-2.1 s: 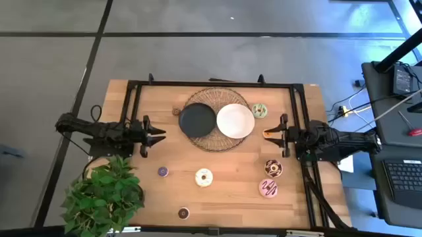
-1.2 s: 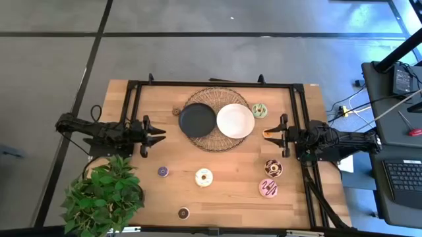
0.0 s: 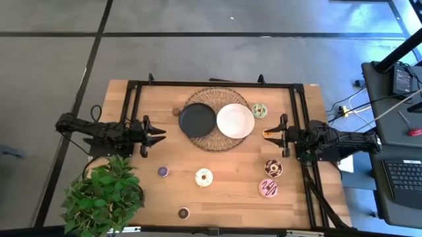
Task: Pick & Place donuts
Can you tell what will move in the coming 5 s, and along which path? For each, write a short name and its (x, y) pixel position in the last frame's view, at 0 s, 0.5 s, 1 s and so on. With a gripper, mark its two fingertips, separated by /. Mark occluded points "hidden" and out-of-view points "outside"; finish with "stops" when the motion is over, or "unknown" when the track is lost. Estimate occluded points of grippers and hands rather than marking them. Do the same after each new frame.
robot's left gripper: (166, 132)/(166, 137) (166, 132)/(166, 137) (166, 132)/(166, 137) (166, 132)/(166, 137) (166, 131)/(166, 135) (165, 125)/(165, 129) (163, 120)/(164, 123) stops
robot's right gripper: (265, 138)/(264, 132) (265, 138)/(264, 132) (265, 138)/(264, 132) (265, 138)/(264, 132) (266, 133)/(266, 127) (267, 115)/(270, 111) (263, 110)/(268, 107) (265, 108)/(270, 105) (264, 109)/(269, 106) (261, 110)/(268, 106) (261, 110)/(270, 106)

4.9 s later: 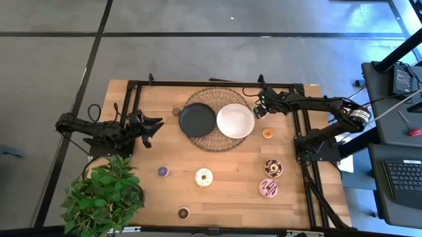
green iced donut: (260, 111) (260, 111) (252, 111) (245, 111) (237, 111) stops
robot's left gripper: (163, 119)/(164, 123) (163, 119)/(164, 123) (163, 119)/(164, 123) (163, 119)/(164, 123) (163, 119)/(164, 123) (163, 119)/(164, 123) (163, 119)/(164, 123) (163, 120)/(164, 123) (165, 115)/(167, 117) (172, 110)/(173, 111) (174, 108)/(175, 108)
robot's right gripper: (261, 110)/(270, 106) (261, 109)/(267, 107) (263, 107)/(264, 106) (247, 106)/(248, 105) (240, 110)/(241, 109) (237, 112)/(238, 111) (236, 112)/(240, 109) (242, 109)/(247, 105) (251, 121)/(255, 116) stops

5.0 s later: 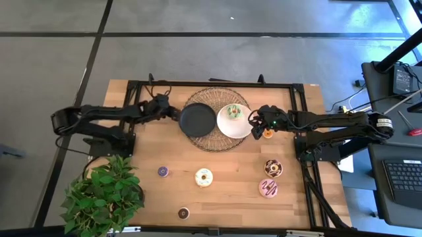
small light brown donut: (176, 112) (176, 112) (176, 112) (176, 112) (176, 112) (177, 113) (183, 110) (190, 108) (193, 107) (195, 109) (196, 110)
robot's left gripper: (174, 108)/(175, 108) (176, 106)/(177, 106) (174, 106)/(178, 107) (171, 107)/(176, 109) (170, 110)/(174, 111) (173, 112)/(177, 112) (175, 106)/(176, 106) (186, 106)/(187, 107) (198, 107)/(198, 107) (196, 109)/(197, 109) (195, 110)/(196, 110)

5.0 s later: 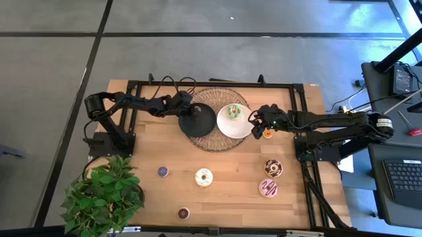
robot's left gripper: (195, 110)/(196, 110) (194, 109)/(196, 110) (193, 108)/(196, 110) (195, 106)/(198, 108) (188, 135)/(190, 138) (170, 159)/(172, 163) (164, 166)/(165, 170) (162, 165)/(163, 169) (163, 167)/(164, 170) stops

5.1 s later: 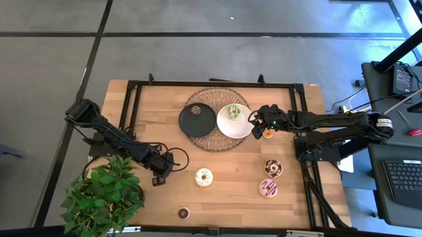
small purple donut: (163, 172) (175, 153) (186, 135) (196, 120) stops
robot's left gripper: (164, 168)/(164, 170) (183, 154)/(183, 155) (192, 120)/(193, 121) (193, 118)/(194, 119) (195, 119)/(195, 119) stops
robot's right gripper: (250, 121)/(254, 117) (250, 121)/(254, 117) (250, 121)/(254, 117) (250, 121)/(254, 117) (250, 121)/(254, 117) (250, 121)/(254, 117) (250, 121)/(254, 117) (250, 121)/(254, 117) (242, 119)/(245, 114) (220, 124)/(223, 118) (206, 123)/(209, 118)

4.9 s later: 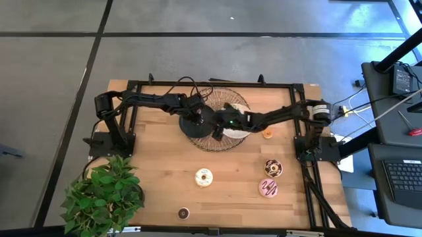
robot's left gripper: (195, 117)/(198, 119) (195, 117)/(198, 119) (195, 117)/(198, 119) (195, 117)/(198, 119) (194, 117)/(197, 120) (193, 115)/(196, 118) (195, 120)/(197, 124) (200, 142)/(199, 146) (205, 160)/(204, 165) (206, 172)/(204, 177) (205, 170)/(204, 175)
robot's right gripper: (208, 123)/(211, 118) (202, 123)/(205, 117) (200, 123)/(202, 117) (201, 122)/(203, 116) (200, 122)/(203, 117) (203, 120)/(206, 114) (231, 137)/(232, 131) (247, 142)/(250, 136) (248, 137)/(251, 131) stops

